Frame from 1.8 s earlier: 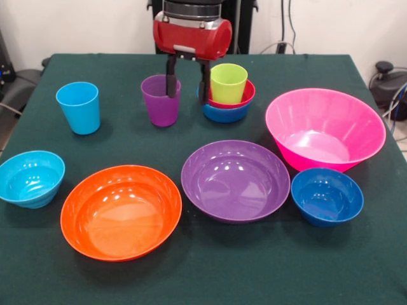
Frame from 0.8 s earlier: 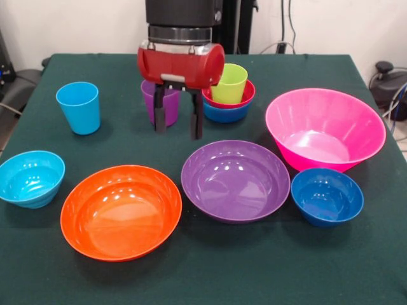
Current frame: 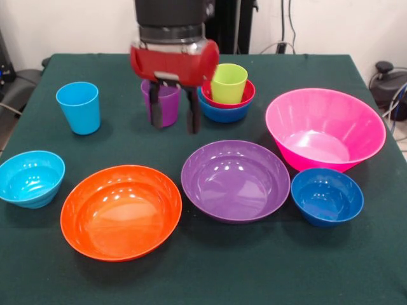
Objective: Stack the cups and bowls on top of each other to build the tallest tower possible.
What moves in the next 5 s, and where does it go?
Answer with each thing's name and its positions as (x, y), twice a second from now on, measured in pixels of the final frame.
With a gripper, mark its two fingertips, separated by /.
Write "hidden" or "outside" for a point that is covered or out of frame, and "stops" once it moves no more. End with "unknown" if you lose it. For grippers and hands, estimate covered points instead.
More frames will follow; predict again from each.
gripper: (187, 131)/(162, 126) (144, 83)/(117, 78) (127, 91)/(96, 87) (143, 142)/(113, 139) (141, 158)/(113, 156) (92, 152)/(64, 150) (66, 153)/(37, 151) (81, 179)/(53, 178) (99, 198)/(73, 198) (94, 179)/(67, 179) (61, 140)/(31, 139)

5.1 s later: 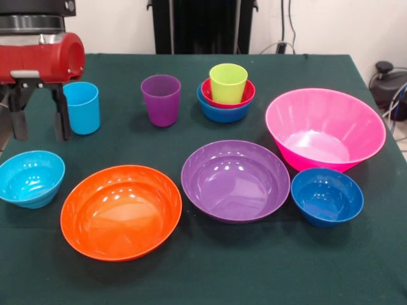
gripper: (61, 140)/(30, 139) (71, 142)/(42, 141) (82, 150)/(54, 150) (82, 154)/(56, 154) (98, 162)/(73, 162) (113, 169)/(90, 170) (81, 159)/(58, 159) (44, 144)/(20, 143) (58, 145)/(35, 144) (70, 142)/(47, 142) (67, 142)/(44, 142)

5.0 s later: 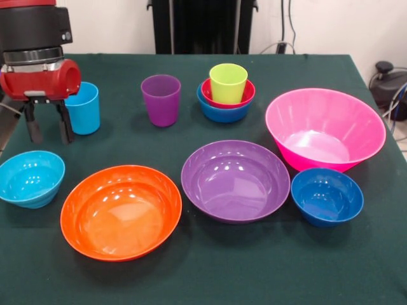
light blue bowl: (31, 179) (31, 179) (31, 179) (31, 179) (31, 179) (31, 179) (31, 179) (31, 179) (31, 179) (31, 179) (22, 184)
gripper: (67, 142)/(44, 142) (76, 147)/(54, 148) (99, 153)/(77, 155) (112, 158)/(91, 161) (114, 161)/(93, 164) (112, 163)/(91, 166) (102, 159)/(81, 162) (97, 158)/(76, 162) (96, 156)/(75, 160) (89, 153)/(68, 156) (76, 154)/(54, 158)

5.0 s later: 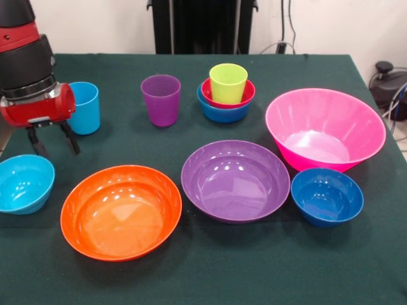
gripper: (74, 155)/(52, 158) (67, 156)/(44, 160) (63, 128)/(38, 133) (72, 104)/(46, 109) (88, 112)/(63, 117) (96, 124)/(72, 130) (85, 130)/(61, 135) (80, 128)/(54, 133) (74, 134)/(49, 134) (51, 133)/(32, 127) (24, 123)/(8, 115)

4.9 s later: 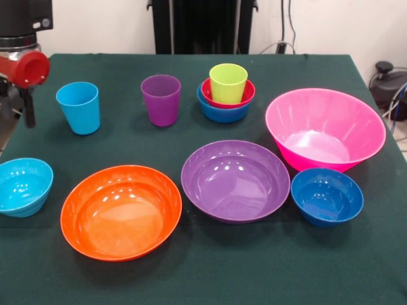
gripper: (29, 126)/(13, 118) (21, 123)/(5, 114) (28, 131)/(11, 121) (14, 131)/outside outside outside (12, 126)/outside (6, 149)/outside (15, 175)/(4, 161) (33, 181)/(21, 167) (33, 181)/(21, 167)

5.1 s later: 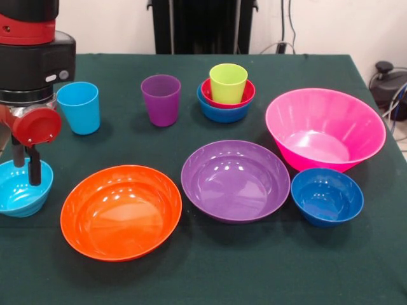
gripper: (33, 181)/(21, 168) (44, 185)/(32, 171) (53, 191)/(40, 177) (49, 198)/(37, 183) (47, 202)/(35, 188) (59, 207)/(47, 193) (65, 210)/(53, 196) (65, 210)/(54, 196) (61, 209)/(49, 195) (48, 205)/(36, 191) (39, 202)/(28, 188)

